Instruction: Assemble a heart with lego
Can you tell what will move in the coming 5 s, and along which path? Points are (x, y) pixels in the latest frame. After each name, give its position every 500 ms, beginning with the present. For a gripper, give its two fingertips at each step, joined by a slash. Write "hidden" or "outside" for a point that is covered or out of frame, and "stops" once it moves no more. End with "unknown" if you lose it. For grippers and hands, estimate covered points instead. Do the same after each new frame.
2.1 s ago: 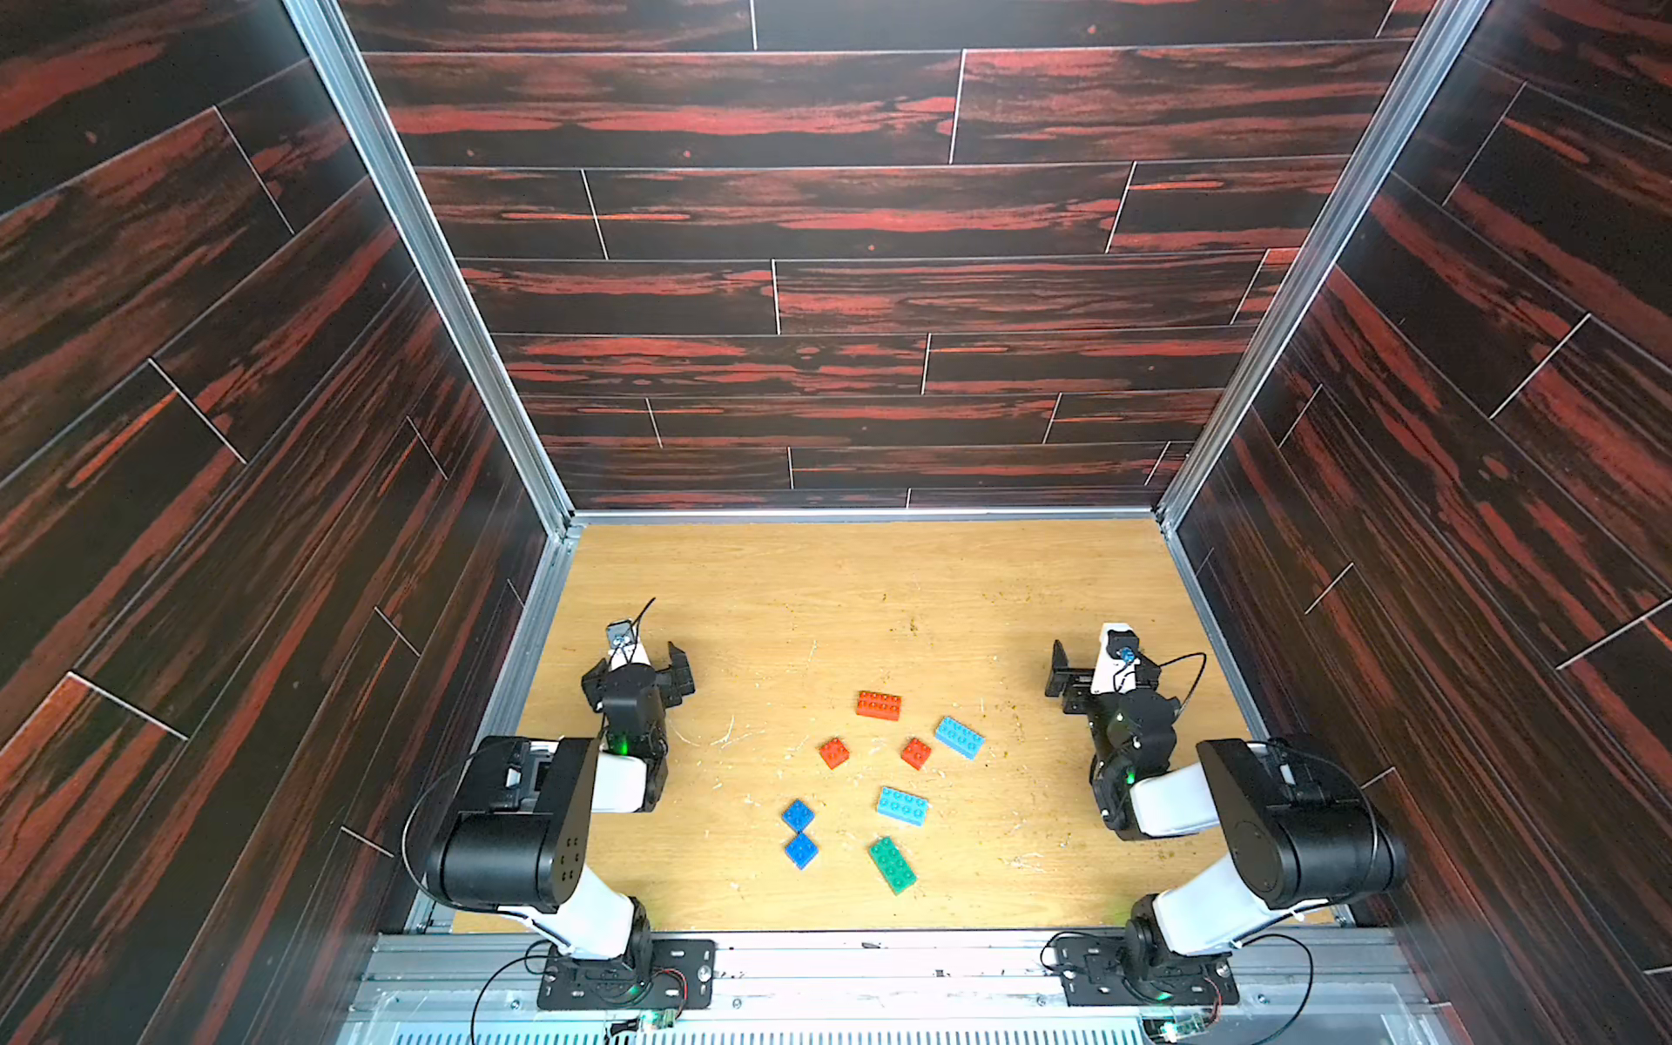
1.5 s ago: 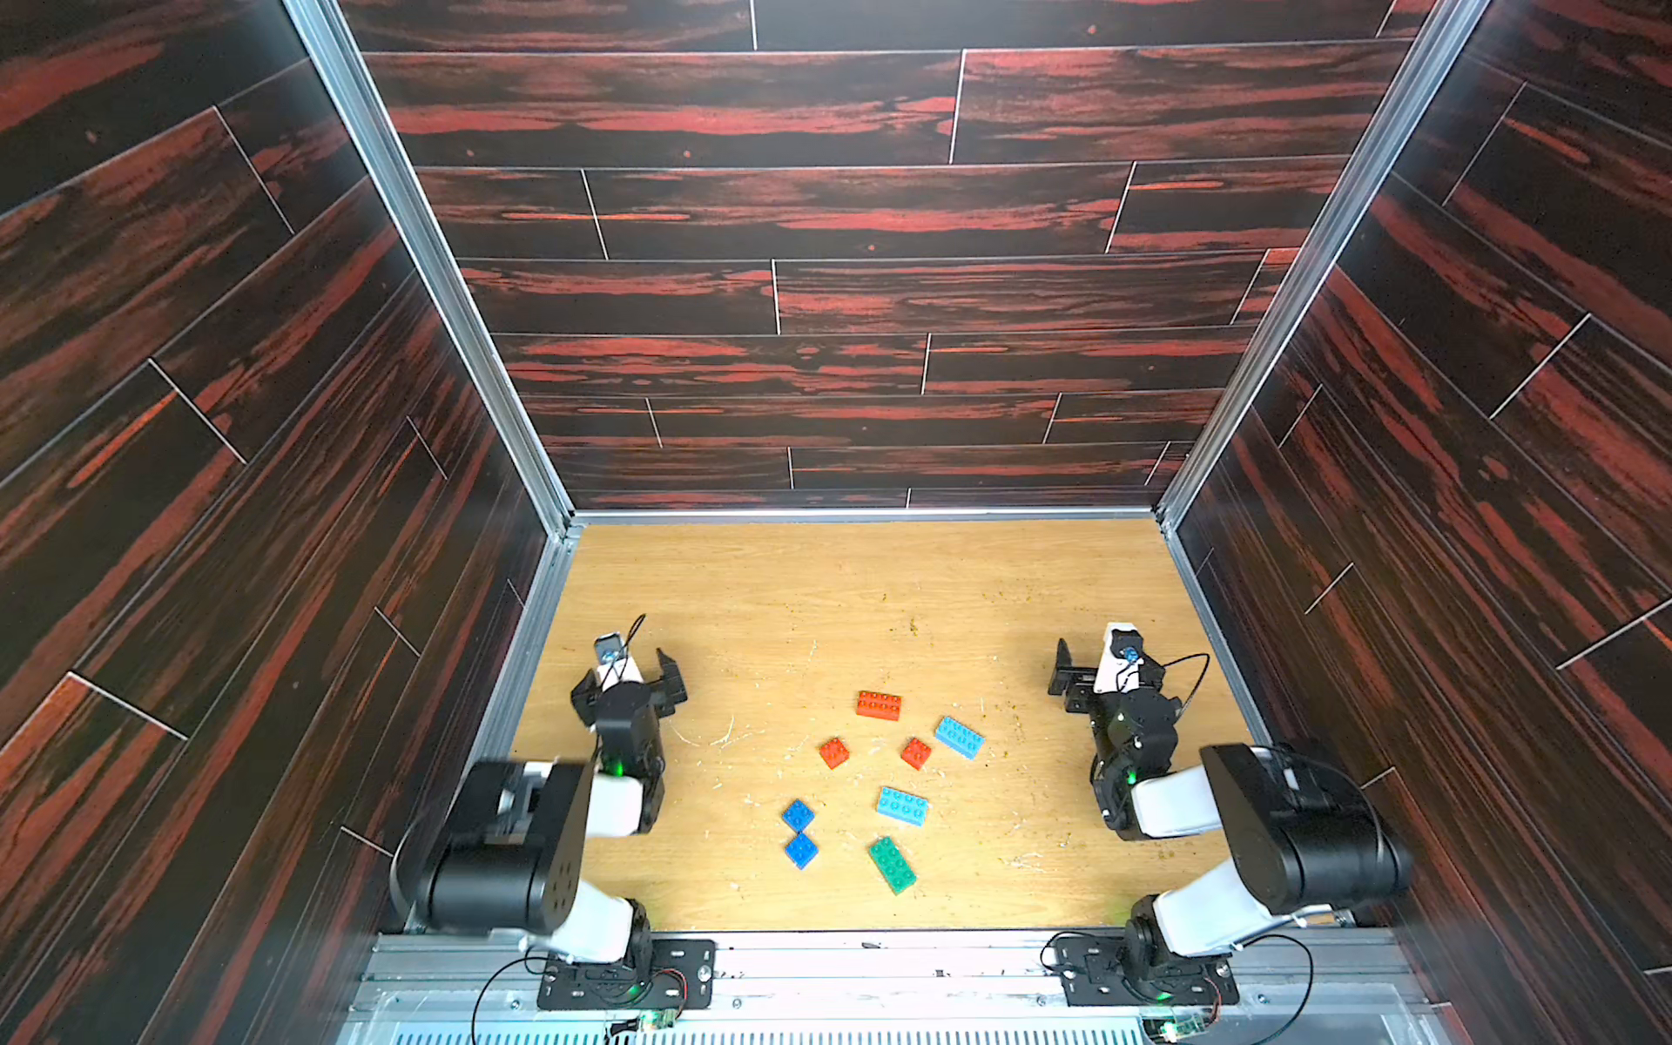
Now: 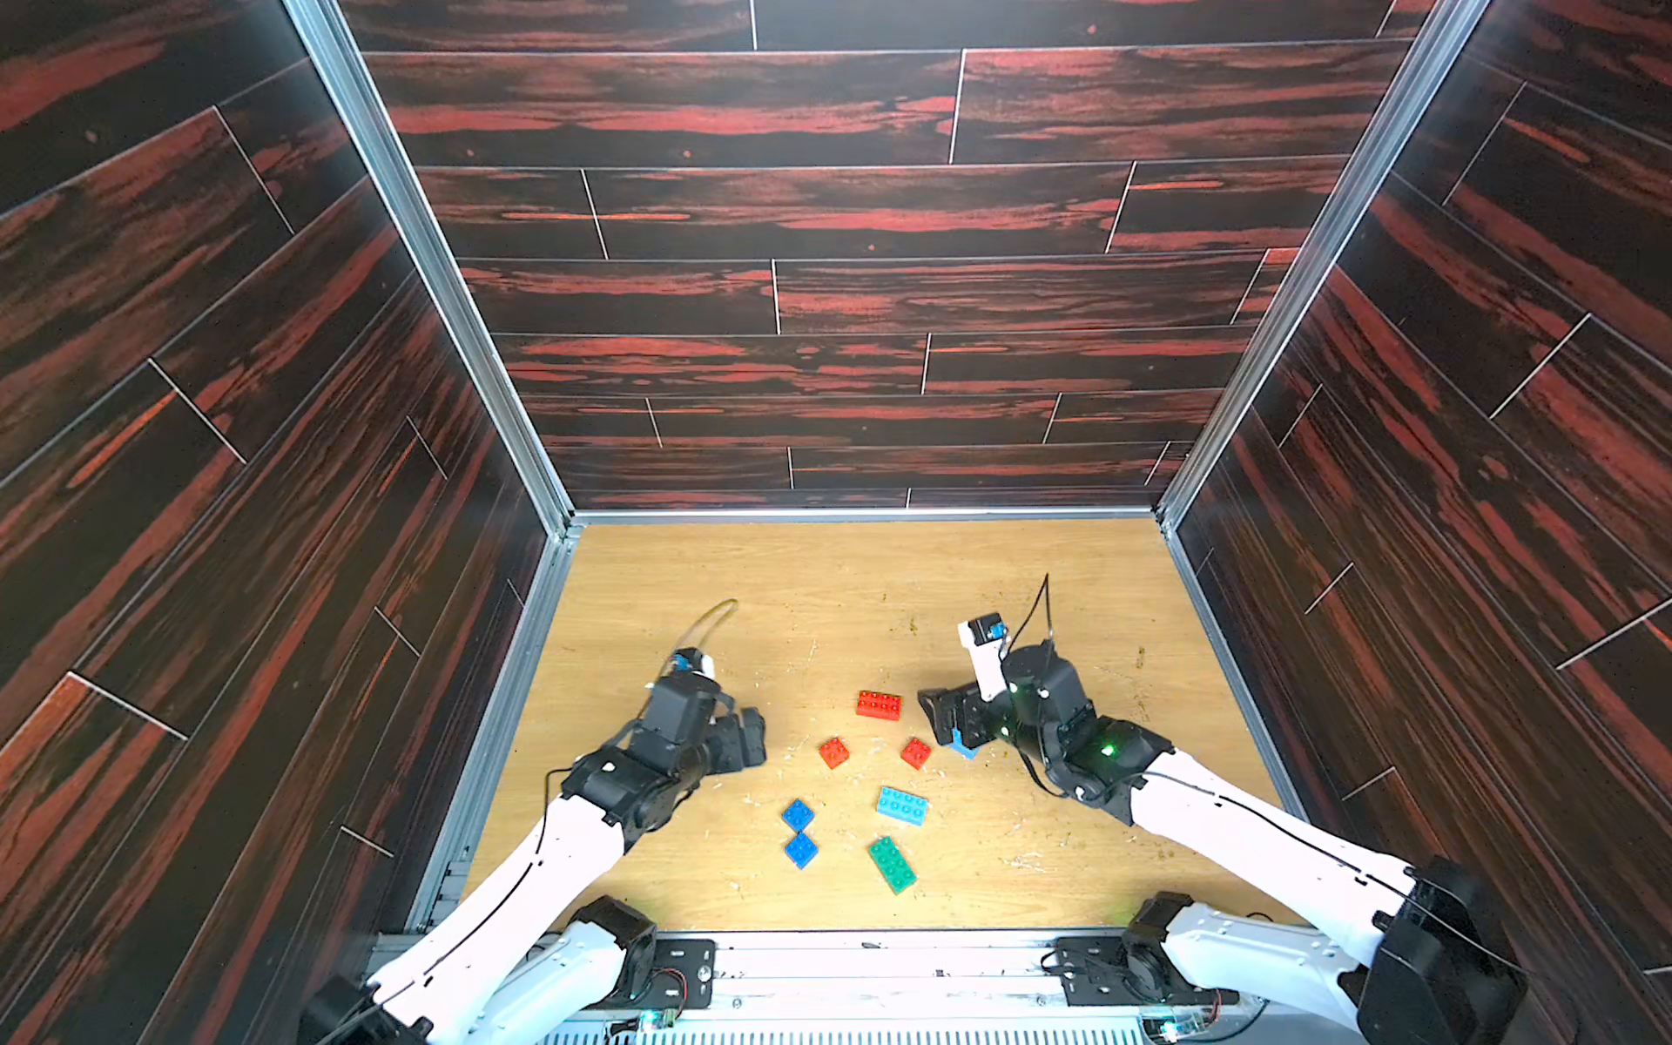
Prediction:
small red lego brick: (833, 752) (833, 752) hidden hidden hidden hidden (823, 716) (823, 716) (823, 716) hidden hidden
long red lego brick: (878, 705) (878, 705) (878, 705) (878, 705) (878, 705) (878, 705) (878, 705) (873, 698) (842, 684) (819, 704) (819, 709)
robot's left gripper: (702, 734)/(765, 726) (792, 744)/(841, 769) (812, 743)/(848, 769) (812, 739)/(831, 752) (810, 718)/(834, 732) (769, 685)/(819, 704) (727, 708)/(780, 700) (732, 702)/(783, 691) (723, 698)/(774, 684) (711, 709)/(761, 691) (709, 709)/(757, 689)
robot's right gripper: (920, 697)/(978, 676) (955, 675)/(1021, 664) (955, 676)/(1020, 665) (950, 680)/(1013, 667) (919, 694)/(975, 672) (898, 708)/(946, 679) (876, 720)/(909, 688) (873, 708)/(883, 697) (834, 694)/(846, 679) (822, 722)/(832, 707) (818, 717)/(829, 702)

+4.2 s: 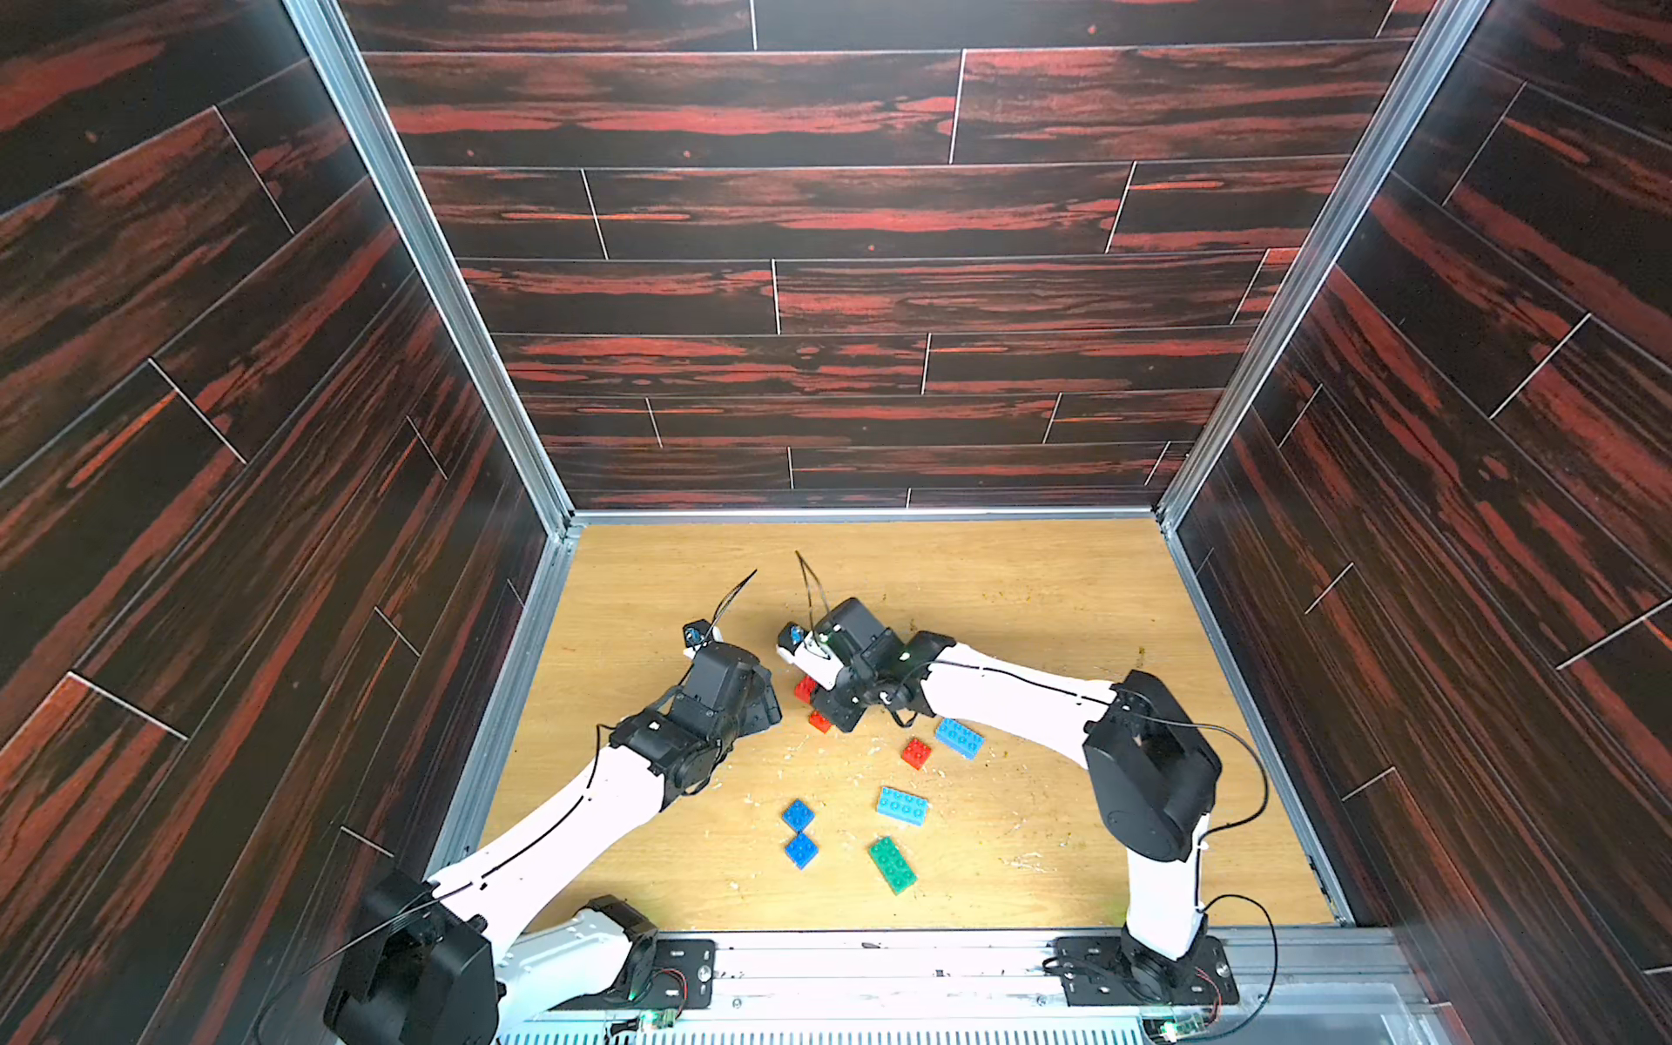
robot's right gripper: (815, 703)/(826, 688) (819, 720)/(830, 705) (817, 718)/(828, 703) (818, 719)/(828, 703) (825, 723)/(834, 708) (815, 718)/(824, 703) (811, 720)/(819, 706) (828, 730)/(838, 714) (837, 745)/(861, 709) (838, 718)/(867, 685) (839, 717)/(870, 683)

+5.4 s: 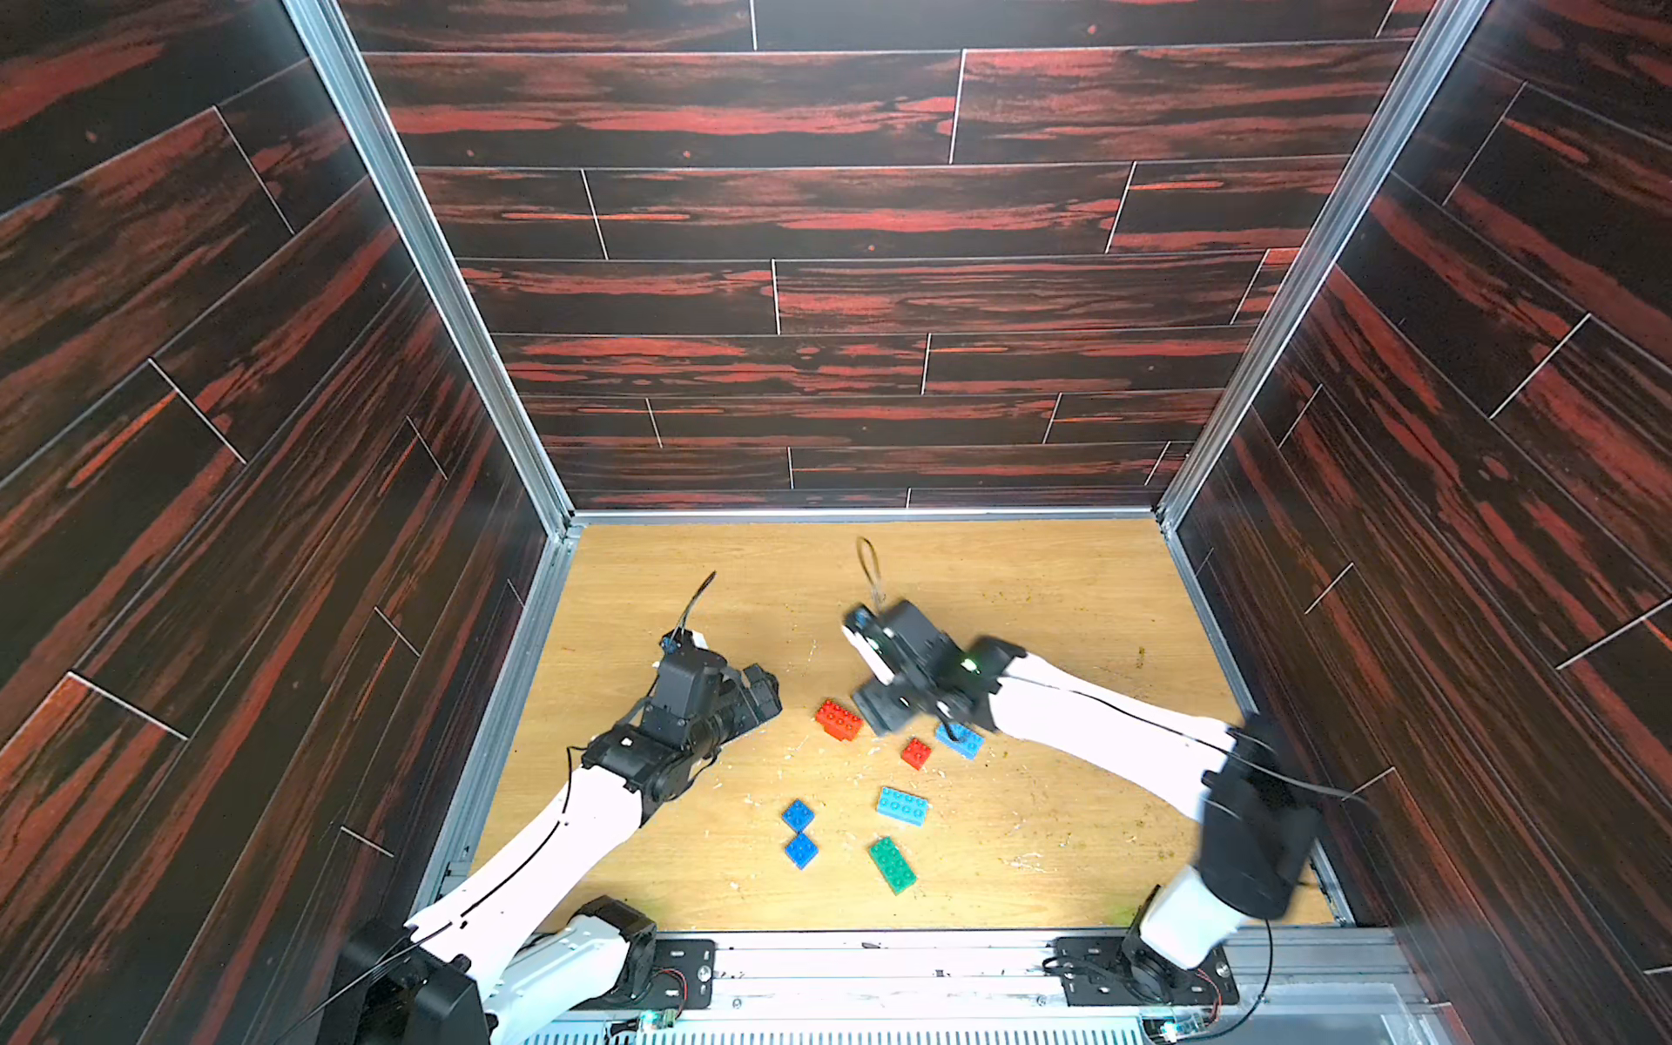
light blue lego brick: (901, 805) (901, 805) hidden hidden hidden (833, 698) (830, 701) stops
robot's left gripper: (719, 710)/(774, 680) (747, 671)/(795, 635) (757, 661)/(807, 625) (754, 659)/(804, 624) (741, 656)/(795, 624) (713, 685)/(769, 655) (716, 707)/(768, 676) stops
robot's right gripper: (862, 706)/(903, 673) (919, 848)/(958, 814) (890, 821)/(923, 792) (896, 811)/(912, 797) (856, 732)/(872, 716) (829, 704)/(841, 687) (827, 711)/(838, 694) (825, 717)/(836, 701) stops

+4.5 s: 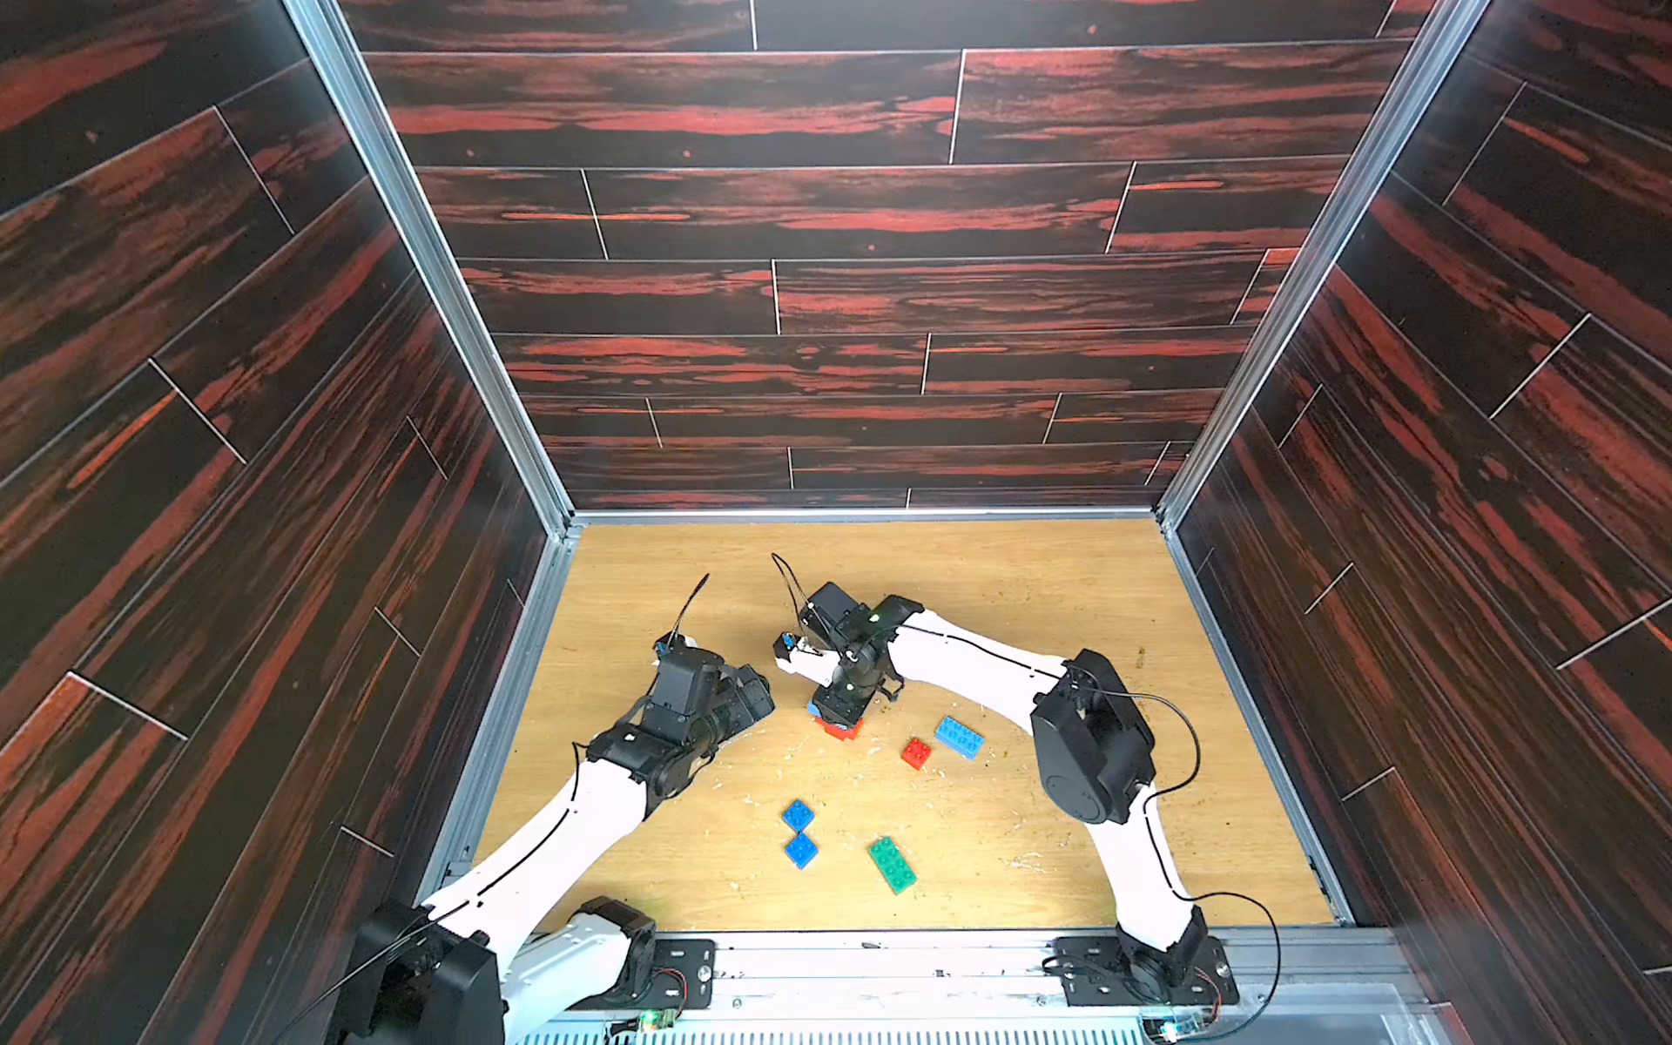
long red lego brick: (836, 718) (833, 722) (829, 725) (830, 730) (833, 739) (833, 744) stops
light blue lego brick: (828, 711) (825, 713) (821, 715) (822, 722) (826, 733) (826, 734) (822, 739) stops
robot's right gripper: (827, 719)/(838, 703) (825, 724)/(836, 708) (822, 732)/(830, 714) (818, 731)/(825, 713) (832, 766)/(842, 737) (829, 712)/(849, 680) (829, 721)/(851, 689) (827, 728)/(848, 695) (821, 728)/(843, 693) (825, 741)/(846, 707) (824, 745)/(844, 711)

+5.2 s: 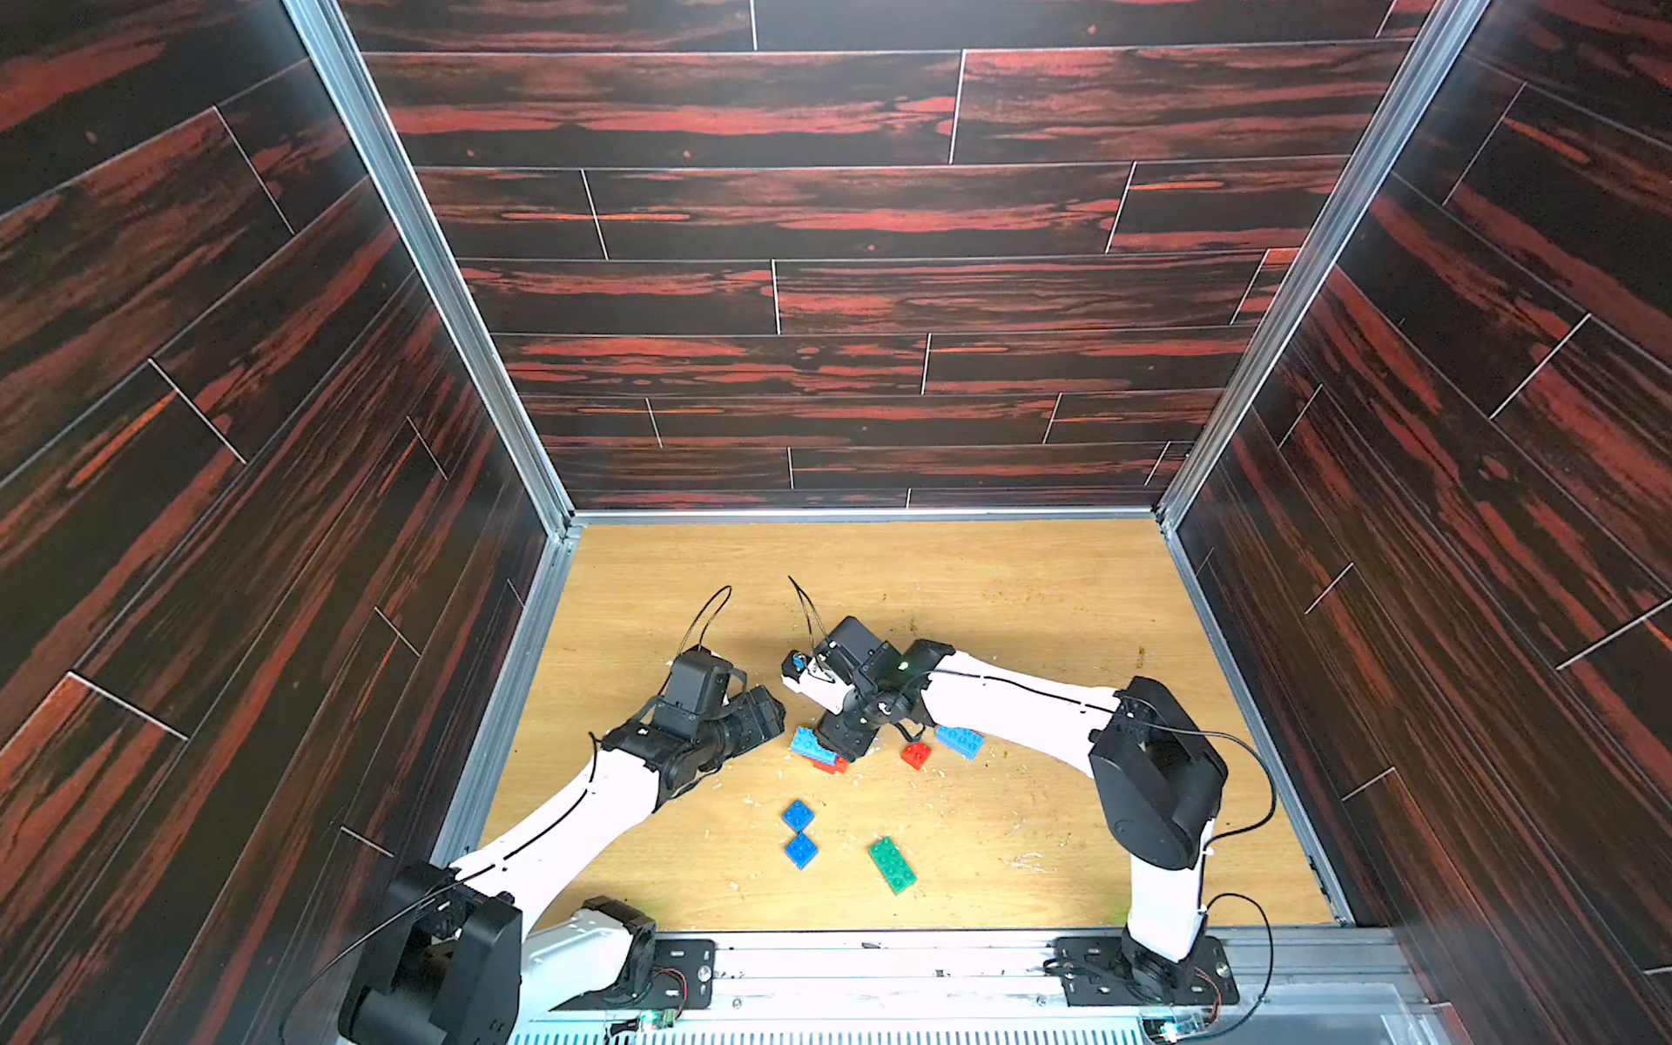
robot's left gripper: (736, 734)/(781, 709) (736, 734)/(781, 710) (736, 735)/(781, 711) (736, 735)/(780, 711) (736, 741)/(780, 718) (738, 742)/(783, 719) (761, 736)/(806, 718) (775, 736)/(821, 723) (772, 744)/(817, 732) stops
robot's right gripper: (824, 744)/(845, 710) (831, 740)/(853, 709) (826, 739)/(847, 708) (827, 739)/(848, 708) (824, 735)/(846, 707) (826, 733)/(850, 702) (844, 777)/(865, 745) stops

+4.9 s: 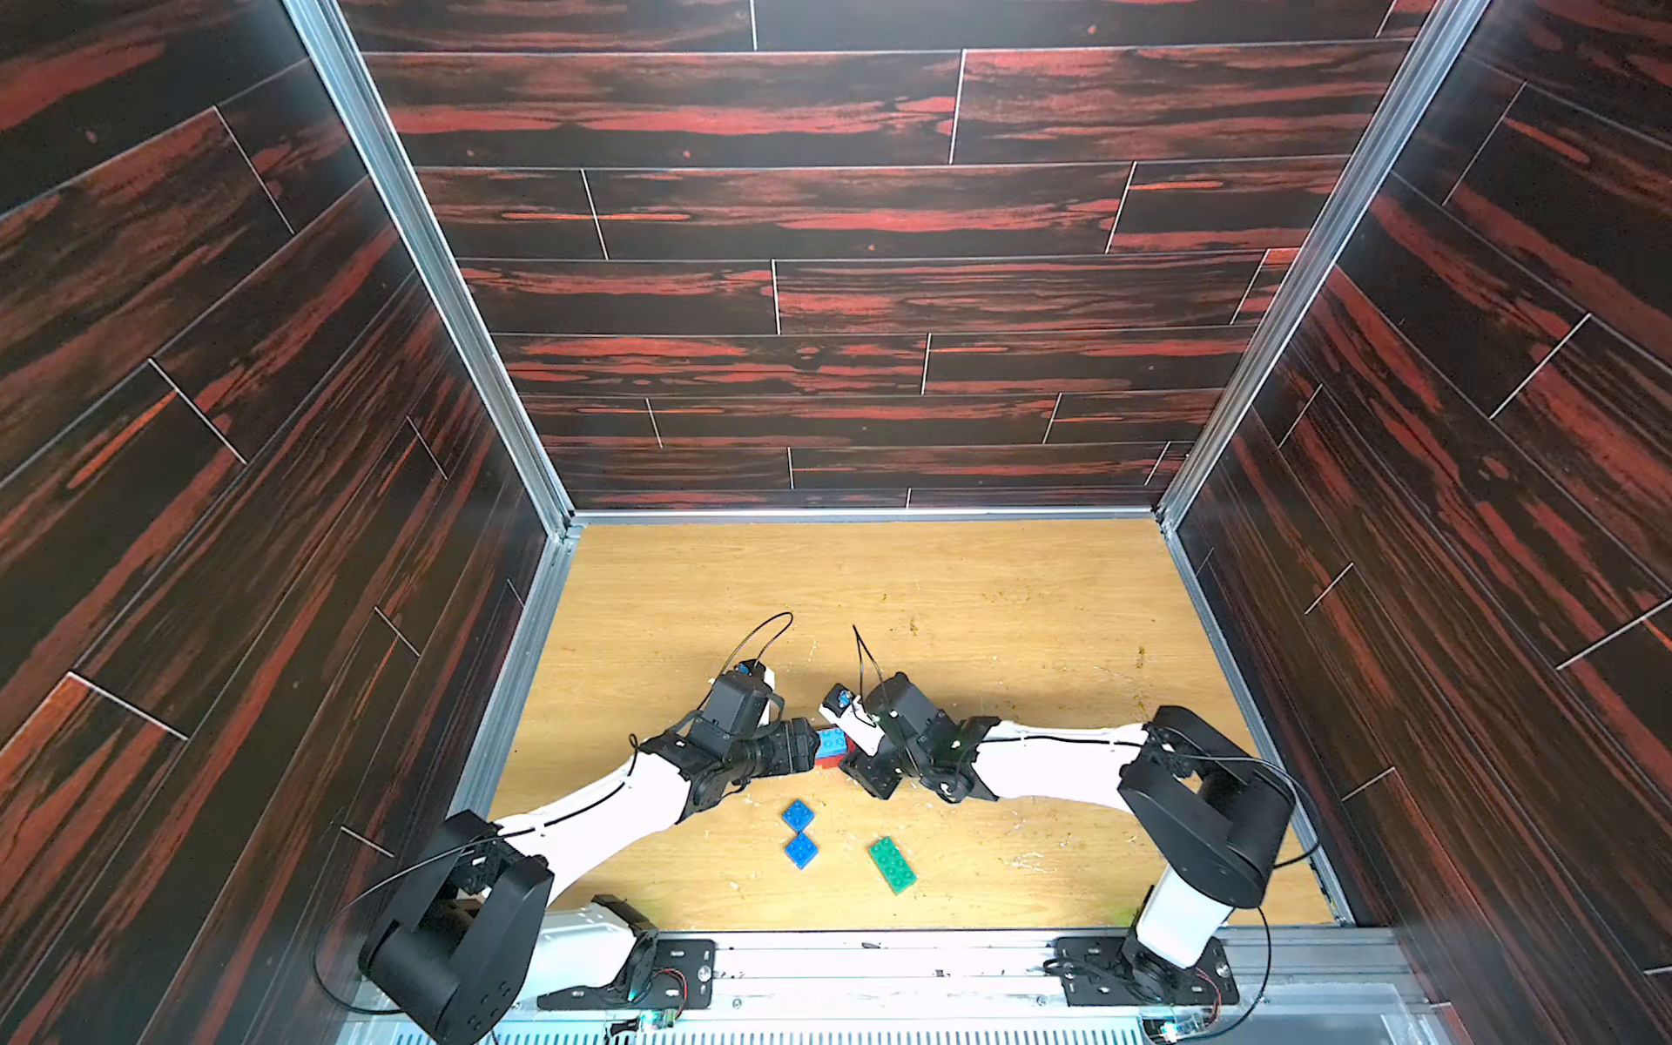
robot's left gripper: (769, 748)/(818, 742) (764, 744)/(814, 738) (767, 738)/(817, 732) (770, 739)/(820, 732) (769, 744)/(818, 737) (765, 743)/(814, 734) (766, 752)/(813, 742) (769, 763)/(815, 754) (762, 754)/(810, 747) (770, 775)/(806, 769) (786, 785)/(816, 783)
robot's right gripper: (840, 767)/(860, 740) (833, 747)/(861, 720) (839, 725)/(870, 709) (836, 732)/(868, 718) (833, 731)/(866, 717) (824, 727)/(857, 712) (829, 734)/(861, 720) (828, 740)/(860, 725) (826, 738)/(860, 725) (851, 708)/(888, 695) (894, 714)/(931, 703)

